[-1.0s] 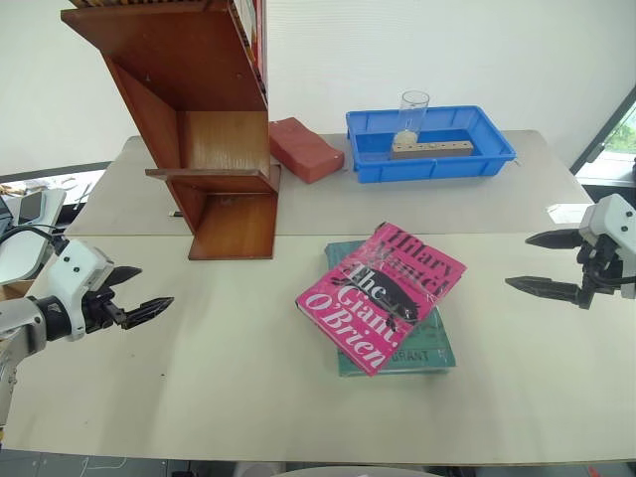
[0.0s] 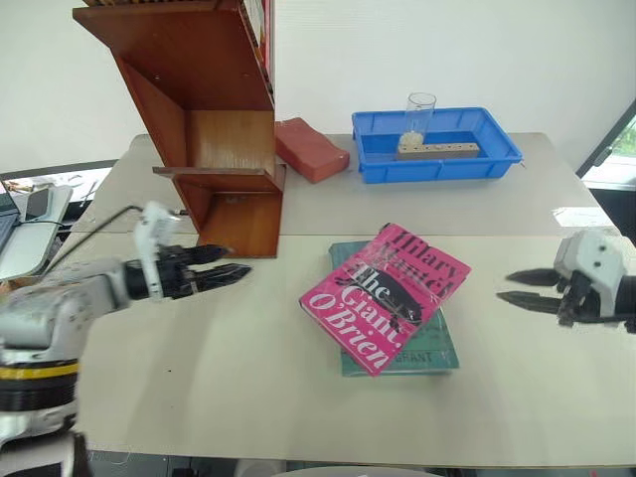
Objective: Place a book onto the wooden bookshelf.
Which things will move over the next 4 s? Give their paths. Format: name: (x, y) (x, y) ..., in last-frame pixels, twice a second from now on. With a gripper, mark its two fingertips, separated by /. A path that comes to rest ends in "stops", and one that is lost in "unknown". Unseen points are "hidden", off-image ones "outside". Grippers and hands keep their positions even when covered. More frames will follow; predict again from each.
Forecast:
pink hardcover book: (384, 297) (376, 299) (366, 301) (357, 303) (360, 194) (337, 110) (258, 140) (231, 150) (221, 154)
left gripper: (232, 250)/(251, 268) (279, 265)/(293, 273) (304, 281)/(315, 281) (330, 296)/(338, 289) (325, 202)/(337, 206) (299, 111)/(317, 131) (235, 126)/(249, 154) (203, 132)/(212, 176) (181, 125)/(192, 187)
right gripper: (505, 277)/(496, 294) (472, 289)/(469, 296) (439, 280)/(437, 286) (405, 272)/(405, 276) (466, 241)/(466, 245) (475, 204)/(475, 208) (454, 178)/(454, 181) (452, 174)/(452, 177) (453, 172)/(453, 176)

